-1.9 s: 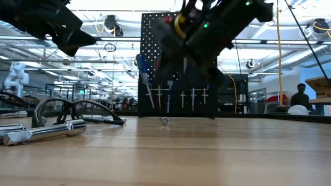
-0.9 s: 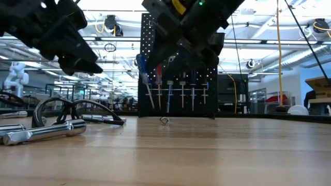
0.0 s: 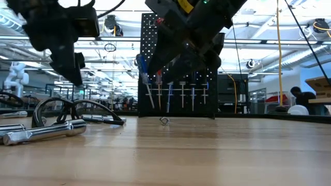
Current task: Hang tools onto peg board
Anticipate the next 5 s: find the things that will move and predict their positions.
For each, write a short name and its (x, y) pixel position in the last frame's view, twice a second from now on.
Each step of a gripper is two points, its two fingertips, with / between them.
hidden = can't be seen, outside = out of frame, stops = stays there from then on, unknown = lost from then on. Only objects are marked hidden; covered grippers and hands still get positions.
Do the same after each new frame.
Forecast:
black safety glasses: (78, 112) (76, 112) (75, 112) (74, 112) (76, 112) (81, 100) (106, 28) hidden hidden hidden hidden
robot's left gripper: (82, 85)/(73, 72) (109, 60)/(103, 36) (107, 103)/(100, 102) (103, 117)/(93, 122) (96, 135)/(88, 140) (104, 112)/(103, 112) (131, 17)/(131, 16) outside outside outside outside
robot's right gripper: (151, 72)/(165, 80) (156, 76)/(169, 82) (173, 88)/(185, 91) (180, 93)/(193, 94) (180, 93)/(193, 94) (181, 92)/(194, 93) (193, 18)/(204, 24) outside outside outside outside

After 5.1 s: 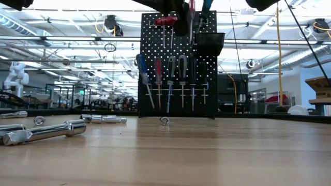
black safety glasses: hidden (120, 0) hidden hidden hidden hidden (133, 16) (136, 21) (140, 28) (142, 32) (142, 33)
robot's left gripper: outside outside outside outside outside outside (120, 9)/(121, 9) (128, 30)/(129, 30) (132, 32)/(133, 32) (131, 36)/(132, 36) (130, 37)/(131, 37)
robot's right gripper: outside outside outside outside outside outside (228, 15)/(237, 19) (233, 25)/(240, 27) (238, 21)/(244, 23) stops

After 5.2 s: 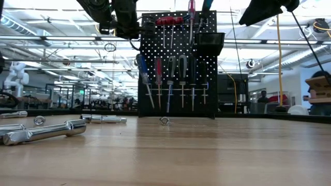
black safety glasses: (142, 33) (142, 35) (143, 36) (146, 37) (153, 36) (160, 36) (158, 38) stops
robot's left gripper: (129, 37)/(130, 37) (129, 38)/(130, 38) (130, 39)/(134, 40) (127, 39)/(138, 42) (121, 24)/(135, 28) (126, 11)/(138, 11) (116, 10)/outside (62, 59)/(49, 49) (83, 66)/(69, 57) (94, 65)/(86, 59) (97, 69)/(93, 61)
robot's right gripper: (239, 23)/(245, 24) (239, 23)/(245, 24) (239, 23)/(245, 24) (239, 23)/(245, 24) (239, 23)/(245, 24) (239, 24)/(244, 25) (223, 29)/(229, 32) (181, 27)/(189, 35) (163, 75)/(173, 80) (157, 99)/(168, 101) (170, 100)/(178, 100)

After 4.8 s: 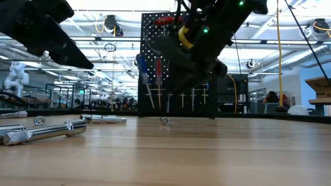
small chrome socket adapter: (164, 121) (164, 121) (164, 121) (164, 121) (164, 121) (164, 121) (165, 121) (164, 79) (162, 52) (160, 32) (157, 11)
robot's left gripper: (94, 66)/(86, 59) (96, 73)/(95, 61) (90, 82)/(94, 70) (79, 76)/(78, 59) (96, 92)/(91, 87) (117, 64)/(113, 59) (118, 67)/(115, 64) (131, 42)/(124, 35) (146, 1)/(138, 11) (158, 3)/(152, 16) outside/(153, 7)
robot's right gripper: (167, 91)/(177, 92) (204, 115)/(208, 110) (251, 111)/(249, 104) (283, 79)/(276, 75) (183, 73)/(191, 77) (159, 92)/(172, 96) (164, 136)/(177, 134) (167, 100)/(170, 100) (156, 1)/(156, 7) (152, 2)/(152, 8) (148, 3)/(149, 9)

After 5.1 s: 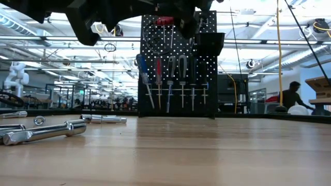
small chrome socket adapter: (157, 7) (157, 14) (156, 19) hidden hidden hidden hidden hidden hidden hidden hidden
chrome socket extension bar: (45, 132) (45, 132) (45, 132) (45, 132) (45, 132) (45, 132) (45, 132) (45, 132) (45, 132) (44, 132) (36, 130)
chrome deep socket: (9, 131) (9, 131) (9, 131) (9, 131) (9, 131) (9, 131) (9, 131) (9, 131) (9, 131) (8, 130) (1, 124)
robot's left gripper: outside/(154, 7) (158, 5)/(156, 9) (159, 16)/(161, 16) outside (212, 25)/(214, 25) (201, 22)/(212, 20) outside (122, 42)/(123, 26) (103, 48)/(100, 33) (98, 38)/(92, 20) (97, 37)/(91, 19)
robot's right gripper: (148, 3)/(149, 9) outside/(148, 13) (214, 28)/(219, 40) (226, 63)/(231, 76) (222, 54)/(225, 69) (222, 54)/(225, 69) (224, 50)/(224, 68) (167, 61)/(166, 72) (90, 103)/(81, 101) (71, 131)/(67, 130) (80, 142)/(80, 142)

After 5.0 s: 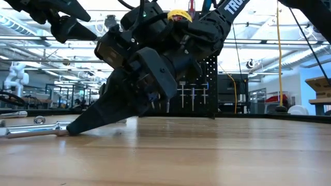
chrome socket extension bar: (36, 130) (82, 100) (128, 70) (138, 64) (139, 66) (147, 58) (175, 25) (202, 14) (210, 22) hidden hidden
chrome deep socket: (1, 124) (14, 120) (27, 116) (34, 115) (38, 114) stops
robot's left gripper: (97, 37)/(91, 19) (98, 32)/(89, 9) (118, 64)/(115, 42) (144, 75)/(138, 52) (147, 73)/(145, 67) (147, 71)/(146, 68) (187, 27)/(188, 25) (211, 18)/(212, 17) (213, 28)/(214, 27) (211, 27)/(217, 25) (209, 9)/(218, 5)
robot's right gripper: (80, 142)/(80, 142) (140, 96)/(139, 96) (154, 62)/(154, 63) (153, 59)/(152, 59) (157, 62)/(156, 63) (186, 57)/(181, 59) (234, 66)/(230, 72) (239, 62)/(234, 68) stops

